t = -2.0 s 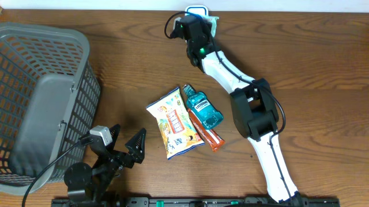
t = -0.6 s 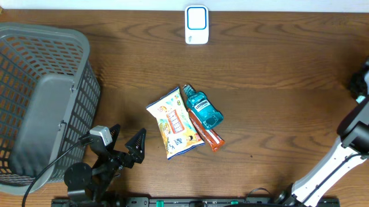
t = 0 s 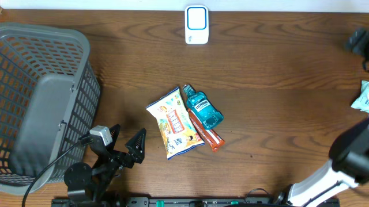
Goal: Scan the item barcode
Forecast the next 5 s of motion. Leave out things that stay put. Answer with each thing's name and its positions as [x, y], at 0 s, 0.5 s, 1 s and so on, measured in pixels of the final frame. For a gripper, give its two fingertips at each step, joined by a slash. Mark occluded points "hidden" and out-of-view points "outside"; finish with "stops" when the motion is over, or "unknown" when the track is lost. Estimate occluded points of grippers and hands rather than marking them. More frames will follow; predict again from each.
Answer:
blue Listerine mouthwash bottle: [203, 108] [203, 108] [203, 108] [203, 108] [204, 107] [204, 107] [204, 107] [206, 107] [209, 108] [212, 108] [216, 107]
robot's right gripper: [354, 35]/outside [245, 33]/[270, 35] [192, 90]/[216, 75] [186, 105]/[207, 88] [190, 109]/[209, 95] [191, 106]/[212, 93] [188, 99]/[210, 88] [196, 97]/[213, 90] [197, 99]/[206, 96] [198, 98]/[210, 95] [194, 97]/[218, 91]

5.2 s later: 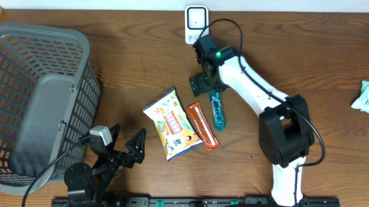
blue Listerine mouthwash bottle: [217, 107] [217, 107] [217, 107] [217, 107] [217, 107] [218, 105] [207, 107] [194, 109] [188, 123] [201, 145] [229, 152]
robot's right gripper: [197, 91]/[222, 85] [212, 89]/[244, 86] [212, 103]/[241, 106] [205, 111]/[232, 113] [209, 119]/[229, 118] [216, 119]/[223, 118] [212, 121]/[218, 119] [198, 122]/[204, 119] [198, 132]/[199, 127] [201, 128]/[203, 123] [215, 104]/[221, 101]

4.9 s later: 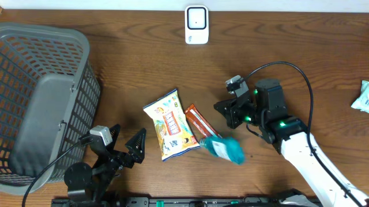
blue Listerine mouthwash bottle: [224, 149] [243, 162] [251, 167] [251, 167] [251, 167] [252, 158] [253, 147] [254, 136] [251, 137] [245, 140] [241, 141]
red wrapped snack bar: [204, 125] [204, 124] [204, 124] [204, 124] [204, 124] [205, 121] [206, 117] [206, 113] [206, 113] [201, 112] [198, 111]
robot's right gripper: [215, 106]/[217, 105] [212, 112]/[232, 104] [246, 143]/[247, 143] [253, 171]/[253, 171] [254, 185]/[254, 185] [243, 156]/[243, 156] [234, 134]/[235, 135] [279, 146]/[279, 146] [277, 139]/[277, 139] [252, 134]/[252, 134] [269, 149]/[269, 149]

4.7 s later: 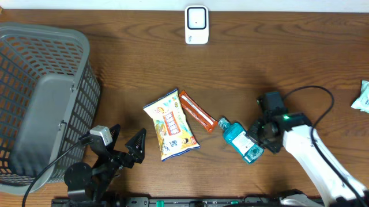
blue Listerine mouthwash bottle: [242, 141] [240, 141] [230, 135] [217, 126] [216, 126] [216, 126] [216, 126] [223, 115] [223, 108] stops
red wrapped snack bar: [198, 111] [198, 111] [188, 107] [178, 96] stops
robot's right gripper: [256, 140]/[256, 140] [269, 156]/[269, 156] [254, 148]/[254, 148] [228, 139]/[229, 140] [206, 130]/[230, 120] [212, 132]/[231, 121] [213, 137]/[221, 132] [221, 123]/[227, 121] [219, 115]/[228, 111] [220, 114]/[226, 111] [219, 110]/[224, 109]

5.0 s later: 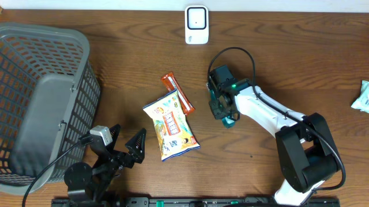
blue Listerine mouthwash bottle: [221, 106] [214, 110] [211, 112] [211, 112] [213, 110] [206, 112] [197, 115] [202, 108] stops
robot's right gripper: [219, 110]/[224, 109] [209, 114]/[214, 112] [206, 121]/[217, 115] [211, 125]/[222, 121] [217, 123]/[221, 122] [210, 124]/[214, 121] [202, 131]/[205, 126] [208, 121]/[213, 117] [211, 120]/[218, 113] [208, 121]/[219, 112] [196, 103]/[213, 88]

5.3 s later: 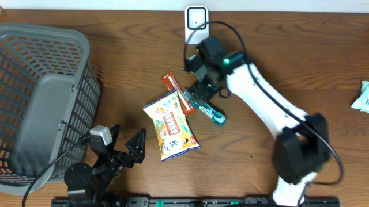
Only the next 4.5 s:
blue Listerine mouthwash bottle: [205, 108] [205, 108] [201, 107] [198, 106] [194, 105] [195, 100] [194, 70] [193, 29] [193, 20] [198, 20]
robot's right gripper: [192, 99]/[209, 84] [190, 106]/[203, 93] [194, 107]/[202, 99] [195, 104]/[197, 102] [177, 100]/[180, 98] [177, 96]/[178, 94] [180, 67]/[183, 63] [176, 10]/[180, 5] [181, 14]/[183, 9] [182, 11]/[182, 6]

